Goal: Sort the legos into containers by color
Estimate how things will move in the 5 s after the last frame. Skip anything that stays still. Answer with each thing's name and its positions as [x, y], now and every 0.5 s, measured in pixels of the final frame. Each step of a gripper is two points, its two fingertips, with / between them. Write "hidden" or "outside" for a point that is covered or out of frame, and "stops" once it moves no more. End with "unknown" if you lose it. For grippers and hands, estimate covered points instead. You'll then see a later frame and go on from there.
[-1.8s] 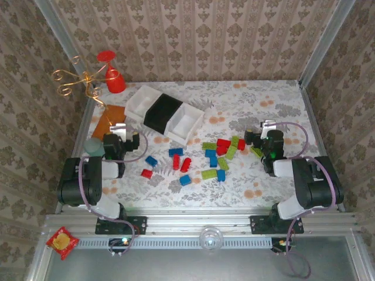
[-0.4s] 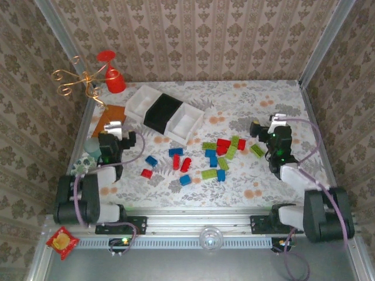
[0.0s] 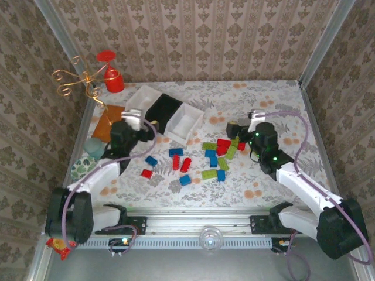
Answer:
white and black three-compartment tray: [165, 114] [165, 114] [169, 115] [174, 114] [179, 113] [182, 112] stops
robot's left gripper: [134, 119]/[153, 122] [165, 117]/[177, 122] [177, 120]/[182, 123] [188, 117]/[192, 118] [191, 116]/[201, 116] [157, 123]/[170, 124] [142, 163]/[157, 162] [147, 163]/[160, 161] [156, 158]/[163, 158] [146, 139]/[152, 138] [154, 107]/[160, 107]
robot's right gripper: [232, 123]/[253, 122] [226, 128]/[246, 126] [227, 130]/[248, 128] [227, 133]/[247, 132] [227, 138]/[247, 136] [222, 142]/[242, 137] [213, 145]/[232, 138] [214, 145]/[233, 138] [214, 145]/[233, 138] [207, 148]/[225, 139] [196, 150]/[213, 139]

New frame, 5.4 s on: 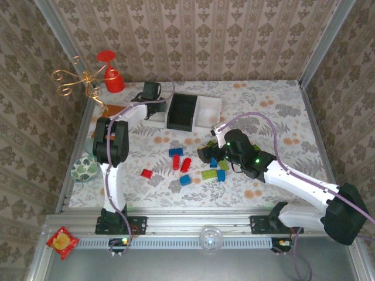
small red brick: [146, 173] [146, 173] [146, 173] hidden hidden hidden hidden hidden hidden [187, 105] [187, 105]
robot's left gripper: [157, 105]/[162, 105] [155, 103]/[161, 103] [153, 104]/[165, 104] [142, 149]/[156, 149] [140, 174]/[155, 174] [142, 175]/[154, 176] [147, 164]/[157, 164] [172, 121]/[181, 122] [175, 103]/[187, 105] [170, 127]/[184, 130] [169, 158]/[180, 160]
robot's right gripper: [200, 149]/[218, 138] [206, 149]/[226, 140] [211, 150]/[230, 141] [216, 151]/[236, 142] [215, 153]/[234, 144] stops

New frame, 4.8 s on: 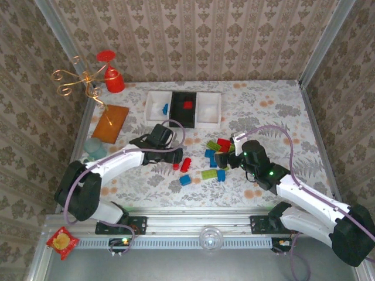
long red brick: [176, 162] [176, 162] hidden hidden [182, 110] hidden [182, 109] [182, 109] [182, 109] hidden hidden
rounded red brick: [186, 165] [186, 165] [186, 165] [186, 165] [186, 165] [186, 165] hidden [186, 167] hidden [182, 116] [181, 117]
robot's left gripper: [166, 154]/[179, 157] [171, 161]/[180, 162] [170, 155]/[175, 156] [180, 109]/[185, 109] [178, 97]/[187, 99] [178, 131]/[190, 136] [178, 161]/[189, 166] [185, 163]/[193, 166] [185, 147]/[191, 149] [180, 106]/[187, 107] [170, 112]/[183, 115]
robot's right gripper: [217, 153]/[236, 145] [218, 154]/[236, 146] [217, 155]/[236, 147] [209, 160]/[227, 149] [210, 159]/[227, 149] [213, 156]/[232, 146] [216, 156]/[235, 146] [216, 156]/[235, 147] [216, 157]/[235, 147] [216, 157]/[235, 147] [219, 153]/[239, 146]

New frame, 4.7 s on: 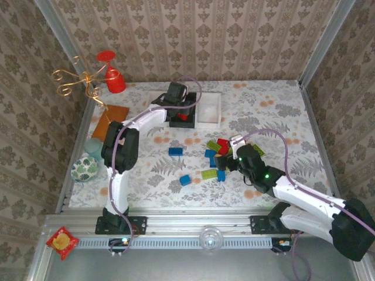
long blue brick: [176, 152] hidden hidden hidden hidden hidden [157, 114] stops
robot's left gripper: [178, 104]/[189, 106] [164, 133]/[183, 137] [169, 146]/[187, 150] [169, 150]/[183, 153] [168, 149]/[180, 151] [151, 116]/[163, 115] [149, 106]/[164, 106] [167, 136]/[182, 141] [181, 176]/[192, 187] [184, 178]/[189, 183] [173, 156]/[179, 159]
robot's right gripper: [218, 155]/[238, 148] [220, 154]/[240, 147] [221, 156]/[241, 149] [222, 155]/[242, 149] [221, 156]/[241, 149] [207, 166]/[224, 155] [208, 164]/[225, 154] [218, 156]/[237, 147] [230, 151]/[250, 146] [224, 156]/[242, 150] [205, 173]/[218, 161]

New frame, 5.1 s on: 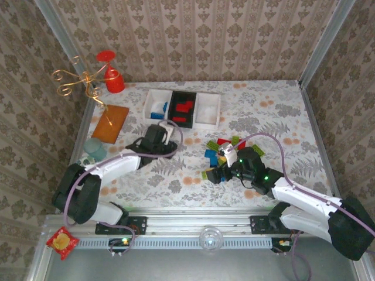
small blue brick: [213, 162] [213, 162] hidden [213, 162] hidden hidden hidden [193, 165] hidden hidden hidden
robot's left gripper: [168, 145]/[174, 147] [153, 102]/[159, 102] [151, 97]/[162, 97] [172, 124]/[184, 127] [176, 152]/[187, 155] [162, 149]/[174, 150] [153, 151]/[165, 151] [175, 159]/[189, 164] [190, 160]/[201, 167] [189, 160]/[196, 165] [148, 114]/[157, 114]
robot's right gripper: [206, 170]/[220, 159] [211, 161]/[227, 151] [212, 160]/[229, 151] [221, 162]/[238, 157] [213, 164]/[226, 161] [209, 164]/[219, 161] [190, 163]/[198, 160] [214, 146]/[225, 145] [230, 149]/[244, 147] [231, 152]/[245, 150] [211, 162]/[223, 154]

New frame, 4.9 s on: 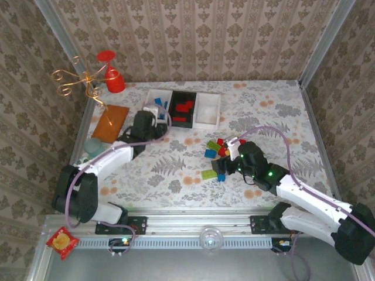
long green brick: [209, 174] [209, 174] [209, 174] [209, 174] [209, 174] [210, 174] [208, 158] [205, 131] [205, 121] [206, 116] [208, 112]
robot's left gripper: [156, 126]/[164, 127] [148, 99]/[157, 98] [150, 101]/[161, 101] [181, 126]/[193, 133] [201, 168]/[205, 180] [208, 171]/[209, 181] [210, 172]/[210, 178] [199, 134]/[203, 139] [204, 105]/[208, 109] [204, 102]/[212, 107] [196, 108]/[206, 114]
robot's right gripper: [213, 160]/[226, 153] [212, 160]/[225, 153] [218, 161]/[233, 156] [235, 157]/[250, 156] [235, 157]/[249, 156] [234, 157]/[249, 155] [234, 157]/[249, 156] [233, 157]/[247, 156] [231, 156]/[245, 154] [230, 155]/[244, 154] [231, 164]/[244, 163]

